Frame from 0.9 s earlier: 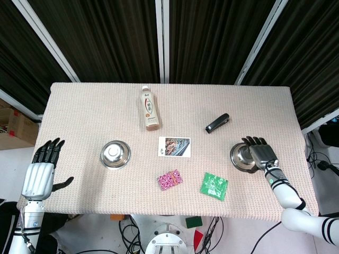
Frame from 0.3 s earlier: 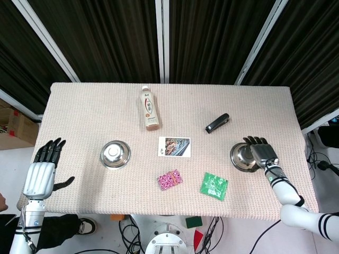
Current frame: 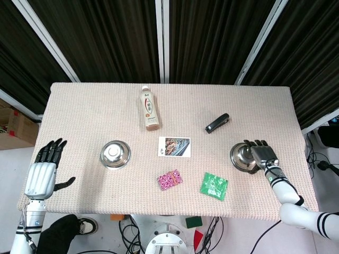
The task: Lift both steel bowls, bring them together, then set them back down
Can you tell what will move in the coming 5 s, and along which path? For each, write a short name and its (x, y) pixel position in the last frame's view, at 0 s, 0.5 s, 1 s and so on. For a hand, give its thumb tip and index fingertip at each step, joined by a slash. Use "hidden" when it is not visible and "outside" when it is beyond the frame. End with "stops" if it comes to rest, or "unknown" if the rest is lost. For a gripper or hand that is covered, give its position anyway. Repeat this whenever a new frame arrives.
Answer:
steel bowl: (115, 155) (115, 155) (115, 155) (115, 155) (115, 155) (115, 155) (120, 141) (130, 123) (146, 114) (150, 112) (152, 113)
steel bowl: (245, 157) (246, 151) (244, 129) (249, 116) (251, 109) (252, 110) (243, 115) (214, 117) (183, 113) (171, 111) (166, 114)
left robot hand: (75, 178)/(66, 141) (75, 178)/(67, 141) (87, 171)/(84, 135) (101, 170)/(104, 135) (111, 168)/(118, 137) (113, 168)/(119, 142) (119, 156)/(120, 128) (131, 140)/(128, 110) (148, 133)/(142, 101) (154, 131)/(146, 98) (155, 132)/(148, 99)
right robot hand: (249, 171)/(244, 141) (250, 164)/(248, 138) (242, 144)/(251, 117) (245, 133)/(258, 107) (247, 126)/(261, 102) (246, 126)/(262, 103) (239, 131)/(253, 109) (213, 132)/(225, 110) (182, 129)/(193, 107) (170, 126)/(181, 105) (165, 130)/(174, 106)

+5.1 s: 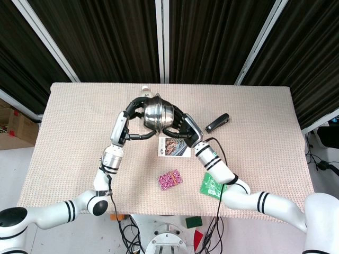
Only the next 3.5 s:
steel bowl: (153, 113) (150, 116) (155, 117) (155, 116) (153, 115) (127, 117) (97, 134) (93, 147)
steel bowl: (165, 114) (172, 114) (167, 117) (167, 116) (166, 115) (187, 119) (231, 142) (251, 156)
left robot hand: (155, 132)/(149, 99) (152, 134)/(148, 101) (156, 136)/(151, 102) (156, 136)/(152, 102) (155, 134)/(150, 101) (128, 135)/(123, 103) (97, 149)/(95, 121) (91, 160)/(92, 129)
right robot hand: (164, 131)/(172, 107) (173, 130)/(182, 107) (166, 133)/(174, 108) (166, 132)/(175, 108) (164, 132)/(173, 107) (186, 135)/(191, 108) (231, 156)/(235, 129) (252, 171)/(258, 141)

